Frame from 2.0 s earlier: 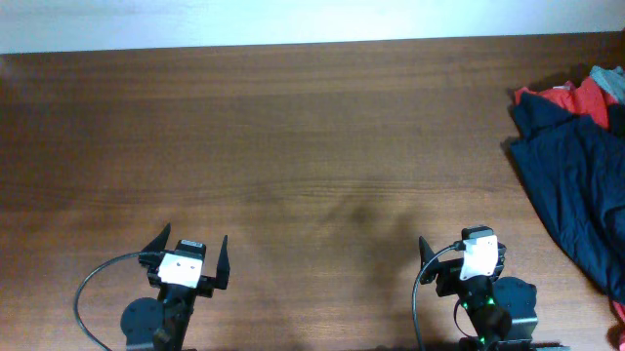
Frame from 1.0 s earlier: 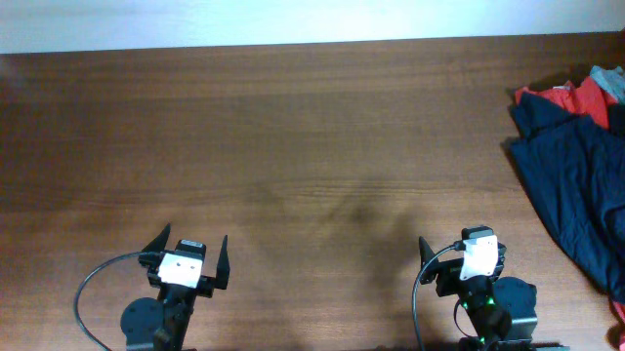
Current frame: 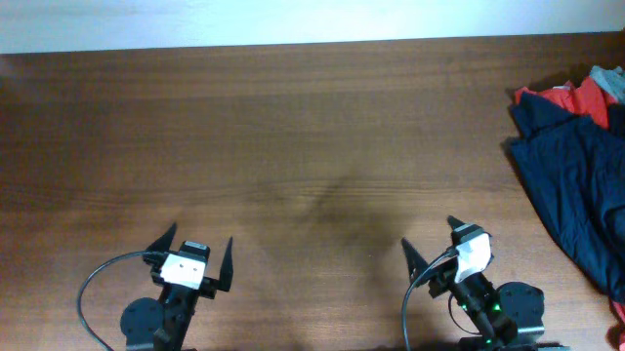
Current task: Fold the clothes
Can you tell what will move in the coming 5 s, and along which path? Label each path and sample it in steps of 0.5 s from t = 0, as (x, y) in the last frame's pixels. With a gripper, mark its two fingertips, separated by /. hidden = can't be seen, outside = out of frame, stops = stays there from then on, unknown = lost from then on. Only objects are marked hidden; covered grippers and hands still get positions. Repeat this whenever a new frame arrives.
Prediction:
navy blue shorts: (581, 187) (581, 187) (581, 187) (581, 187) (581, 187) (581, 187) (580, 176) (579, 148) (577, 119) (527, 103) (428, 129)
robot's left gripper: (178, 226)/(230, 239) (183, 212)/(239, 237) (180, 166)/(231, 179) (194, 180)/(239, 182) (193, 180)/(237, 181) (173, 169)/(222, 170) (175, 169)/(223, 168) (175, 169)/(223, 168) (181, 165)/(227, 166) (148, 97)/(207, 107) (128, 96)/(195, 110)
robot's right gripper: (403, 240)/(447, 219) (398, 254)/(437, 220) (409, 205)/(453, 192) (500, 160)/(543, 194) outside outside outside outside outside (564, 29)/(564, 29) (518, 13)/(518, 13)

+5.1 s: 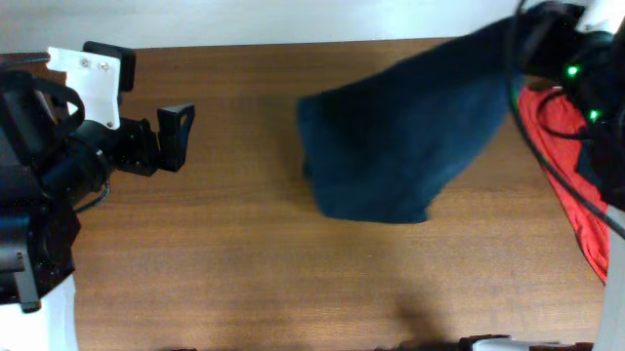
navy blue shorts: (408, 135) (497, 152) (404, 119) (427, 123) (406, 154) (386, 185) (360, 186) (350, 186) (350, 186) (342, 177) (317, 148)
robot's left gripper: (125, 98)/(192, 110) (114, 98)/(183, 110) (108, 99)/(179, 110) (107, 100)/(178, 110) (107, 100)/(178, 110) (108, 100)/(178, 110) (108, 102)/(179, 112) (133, 108)/(195, 115) (143, 107)/(201, 114) stops
robot's right gripper: (555, 11)/(556, 11) (569, 16)/(569, 16) outside (585, 7)/(586, 7) (394, 57)/(394, 57) (295, 102)/(296, 102) (269, 116)/(313, 103) (381, 68)/(432, 67) (371, 113)/(406, 107) (377, 115)/(378, 114) (313, 42)/(313, 42)

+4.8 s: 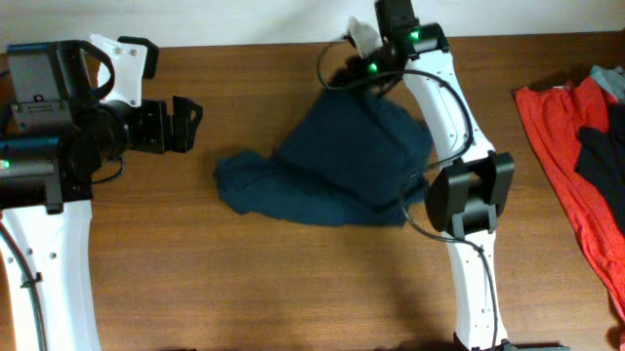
navy blue shorts: (335, 168) (291, 119) (293, 116) (293, 116) (293, 116) (292, 115) (279, 113) (231, 110) (213, 93) (190, 92) (172, 87)
robot's left gripper: (143, 106)/(201, 112) (135, 109)/(195, 114) (163, 153)/(211, 152) (193, 192)/(226, 179) (202, 188)/(231, 172) (220, 168)/(220, 168) (195, 99)/(195, 99) (192, 40)/(192, 40) outside outside outside
robot's right gripper: (348, 80)/(349, 80) (283, 38)/(285, 37) (306, 60)/(345, 49) (373, 83)/(415, 87) (379, 94)/(422, 99) (380, 97)/(423, 102) (389, 114)/(434, 119) (329, 140)/(364, 144) (283, 156)/(316, 153) (261, 138)/(290, 143) (224, 137)/(251, 139)

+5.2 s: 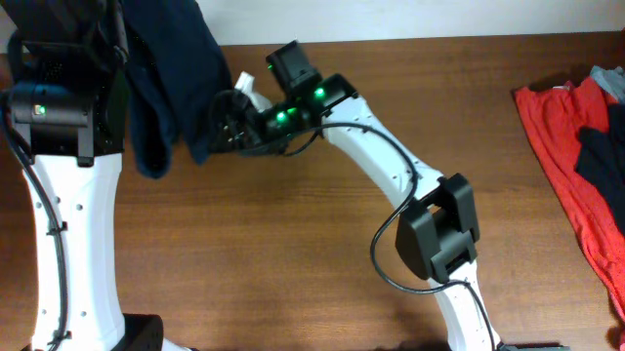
navy blue shorts: (166, 83) (156, 88) (159, 89) (162, 91) (162, 91) (134, 96) (99, 111) (106, 110) (108, 98) (105, 102) (107, 107)
robot's right gripper: (207, 151)/(237, 154) (183, 188)/(216, 166) (180, 180)/(213, 147) (204, 142)/(246, 115) (218, 131)/(262, 127) (201, 133)/(241, 146) (200, 136)/(239, 149) (192, 139)/(232, 135) (174, 176)/(207, 145) (205, 149)/(222, 136) (180, 178)/(197, 154)

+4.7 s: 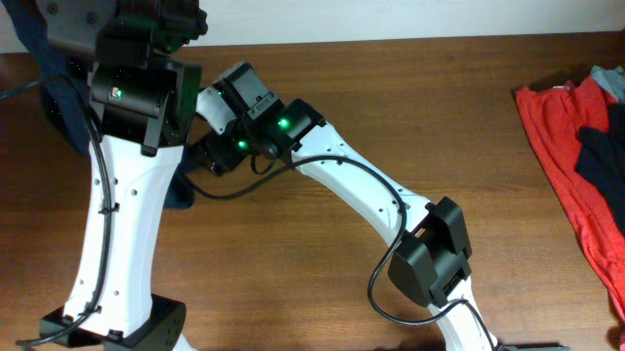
navy blue shorts: (107, 107) (107, 107) (122, 104) (212, 102) (323, 108) (330, 153) (294, 206) (315, 188) (320, 165) (332, 167) (335, 208)
robot's left gripper: outside outside outside outside (246, 21)/(246, 21) (211, 67)/(211, 67) (168, 127)/(168, 127) (195, 69)/(195, 69) (199, 63)/(199, 63) (203, 82)/(203, 82) (160, 128)/(160, 128)
robot's right gripper: (192, 161)/(214, 140) (178, 190)/(188, 168) (224, 147)/(224, 147) (328, 66)/(328, 66) (479, 42)/(479, 42) (567, 57)/(567, 57) (583, 96)/(584, 96) (484, 70)/(484, 70) (435, 64)/(435, 64) (531, 88)/(532, 88) (598, 132)/(599, 132)

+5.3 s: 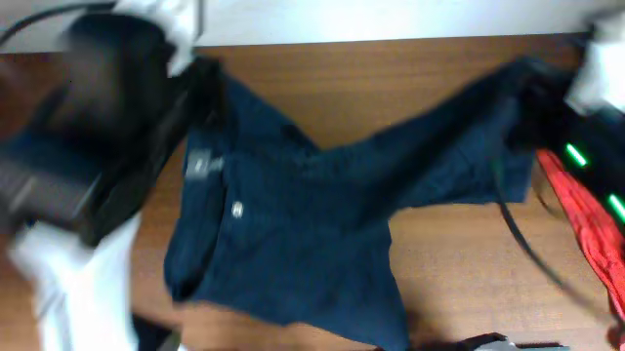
navy blue shorts: (317, 210) (314, 168) (314, 166) (314, 166) (314, 166) (314, 166) (314, 166) (318, 160) (341, 162) (359, 164) (359, 164)
robot's left gripper: (204, 59)/(204, 59) (238, 62)/(251, 62) (160, 74)/(197, 71) (129, 88)/(174, 85) (80, 142)/(132, 133) (166, 175)/(198, 169) (195, 191)/(217, 188) (198, 193)/(219, 190) (199, 194)/(224, 190) (243, 195)/(260, 197) (267, 213)/(267, 213)
robot's right gripper: (507, 65)/(509, 65) (385, 59)/(411, 60) (433, 74)/(473, 80) (430, 94)/(471, 99) (458, 147)/(513, 149) (397, 216)/(438, 223) (368, 246)/(398, 265) (392, 224)/(392, 225) (432, 169)/(443, 170) (419, 182)/(463, 188) (410, 209)/(453, 220)

